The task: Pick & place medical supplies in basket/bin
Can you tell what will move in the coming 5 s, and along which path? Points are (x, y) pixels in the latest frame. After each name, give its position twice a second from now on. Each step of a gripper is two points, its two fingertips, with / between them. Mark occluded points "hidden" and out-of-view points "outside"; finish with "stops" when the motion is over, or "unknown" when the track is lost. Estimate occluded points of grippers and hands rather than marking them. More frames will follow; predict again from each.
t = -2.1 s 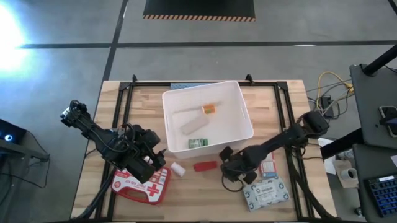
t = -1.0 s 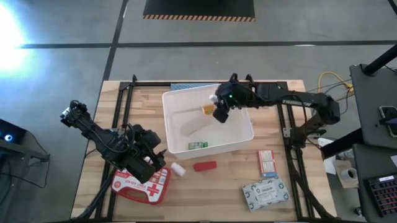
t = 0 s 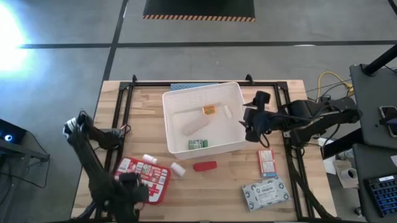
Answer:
red first aid kit: (141, 181) (141, 181) (144, 180) (151, 174) (173, 120) (187, 106) (189, 116) (189, 129) (194, 129) stops
green bottle: (198, 144) (198, 145) (198, 145) (198, 144) (198, 145) (198, 145) hidden hidden (211, 147) stops
robot's left gripper: (138, 194)/(139, 210) (138, 192)/(140, 206) (142, 200)/(142, 205) (149, 196)/(149, 198) (166, 124)/(166, 127) (185, 90)/(185, 90) (182, 101)/(182, 100) (181, 113)/(186, 115) (180, 129)/(182, 136) (147, 166)/(148, 174) (150, 160)/(150, 167)

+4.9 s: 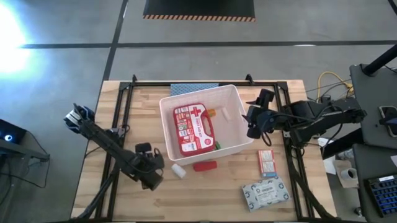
white plastic bin: (207, 125) (207, 125) (207, 125) (207, 125) (209, 123) (209, 123) (209, 123) (211, 120) (213, 116) stops
red first aid kit: (194, 129) (194, 129) (194, 129) (194, 129) (196, 129) (196, 129) (196, 129) (198, 125) (200, 120) stops
white pill bottle: hidden hidden hidden (157, 164) (191, 116) (210, 122) (224, 127) (232, 129) stops
small white gauze roll: (226, 114) (226, 114) (226, 114) (226, 114) (227, 112) (227, 112) (227, 112) (230, 111) (232, 110) stops
orange pill bottle: (210, 113) (210, 113) (210, 113) (210, 113) (211, 112) (211, 112) (211, 112) (214, 110) (218, 107) stops
robot's left gripper: (152, 162)/(153, 169) (147, 156)/(147, 167) (146, 156)/(147, 166) (154, 165)/(157, 171) (190, 114)/(194, 121) (198, 99)/(203, 109) (168, 154)/(170, 166) (179, 167)/(184, 177) (179, 153)/(185, 162) (183, 172)/(182, 185) (182, 168)/(180, 179)
robot's right gripper: (243, 114)/(246, 103) (242, 112)/(247, 102) (243, 109)/(247, 99) (243, 109)/(248, 98) (243, 108)/(247, 98) (243, 108)/(248, 98) (243, 108)/(247, 98) (244, 112)/(247, 102) (249, 113)/(253, 102) (258, 105)/(262, 95) (255, 108)/(260, 95)

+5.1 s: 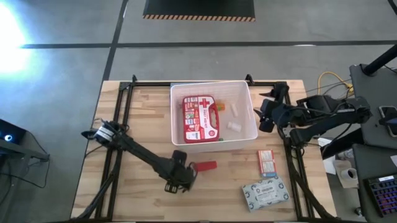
white pill bottle: hidden hidden (187, 103) (223, 104) (226, 120) hidden hidden hidden hidden hidden hidden
robot's left gripper: (181, 166)/(178, 177) (168, 171)/(167, 177) (185, 119)/(189, 127) (219, 85)/(225, 94) (193, 121)/(197, 134) (173, 163)/(176, 176) (175, 169)/(175, 183) (169, 167)/(171, 179) (164, 176)/(165, 189) (157, 179)/(159, 192) (156, 178)/(159, 190)
robot's right gripper: (254, 109)/(260, 95) (254, 109)/(260, 95) (254, 107)/(260, 94) (254, 107)/(260, 94) (251, 124)/(253, 111) (242, 154)/(241, 141) (238, 161)/(241, 148) (220, 189)/(222, 177) (206, 180)/(207, 169) (206, 172)/(205, 160) (207, 176)/(207, 165)

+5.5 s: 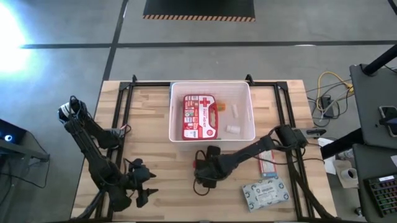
white plastic bin: (212, 115) (212, 115) (212, 115) (215, 117) (234, 128) (241, 129) (240, 124) (237, 119) (226, 119) (217, 118) (214, 119)
red first aid kit: (200, 118) (200, 118) (200, 118) (203, 120) (221, 132) (229, 132) (231, 126) (230, 120) (222, 120) (215, 120) (211, 121)
red bandage roll: (204, 164) (205, 168) hidden (236, 124) (245, 141) (248, 144) (249, 139) (247, 135) (238, 134) (230, 133) (228, 133)
flat red, white and blue box: (267, 164) (267, 164) (267, 164) (269, 164) (275, 165) (277, 165) stops
orange pill bottle: (220, 107) (220, 107) (220, 107) hidden (247, 128) (248, 125) (249, 119) (248, 114) (240, 112) (232, 111) (229, 111)
robot's left gripper: (156, 177)/(159, 190) (155, 175)/(158, 187) (155, 175)/(158, 187) (156, 172)/(158, 184) (158, 166)/(162, 178) (159, 163)/(163, 174) stops
robot's right gripper: (207, 174)/(208, 163) (207, 173)/(208, 171) (212, 116)/(214, 114) (225, 118)/(232, 108) (253, 164)/(265, 158) (239, 139)/(250, 134) (254, 105)/(263, 104) (277, 91)/(278, 91) (285, 113)/(285, 113) (253, 106)/(253, 106) (263, 102)/(263, 102)

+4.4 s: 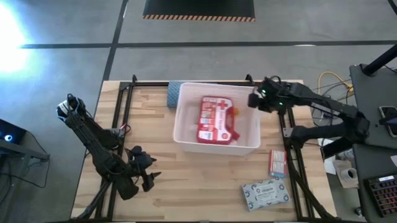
white plastic bin: (217, 118) (214, 119) (211, 119) (200, 120) (195, 120) stops
red first aid kit: (216, 120) (212, 121) (208, 121) (201, 122) stops
red bandage roll: (231, 133) (228, 133) (225, 133) (217, 134) (213, 135) stops
flat red, white and blue box: (278, 164) (278, 164) (278, 164) (278, 164) (278, 164) (278, 164) (277, 164) (264, 166) (247, 168) (244, 169) (235, 175)
orange pill bottle: (233, 111) (229, 111) (226, 111) (220, 113) stops
robot's right gripper: (257, 109)/(257, 109) (266, 98)/(266, 98) (259, 121)/(259, 121) (256, 111)/(256, 111) (265, 148)/(270, 145) (281, 164)/(288, 161) (272, 170)/(277, 168) (259, 178)/(263, 175) (243, 172)/(245, 169) (257, 161)/(260, 161) (241, 167)/(241, 167)

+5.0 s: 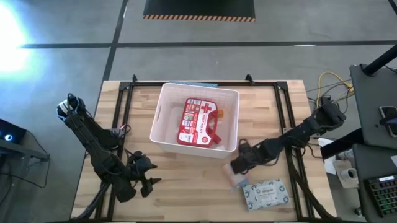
flat red, white and blue box: (235, 175) (212, 187) (212, 187) (212, 187) (212, 187) (212, 187) (212, 187) (212, 187) (211, 188) (210, 186) (209, 182)
orange pill bottle: (218, 114) (216, 116) (214, 113) (213, 110) stops
robot's left gripper: (158, 168)/(161, 179) (157, 169)/(161, 180) (157, 169)/(161, 181) (158, 172)/(161, 183) (164, 194)/(163, 204) (182, 210)/(182, 210) (204, 203)/(204, 203) (206, 195)/(206, 195) (204, 194)/(204, 194) stops
robot's right gripper: (241, 167)/(241, 167) (234, 170)/(235, 170) (220, 158)/(220, 158) (230, 169)/(230, 169) (226, 196)/(229, 191) (221, 191)/(223, 185) (218, 189)/(219, 185) (217, 188)/(220, 180) (214, 190)/(217, 184) (212, 188)/(214, 180) (212, 183)/(214, 176)

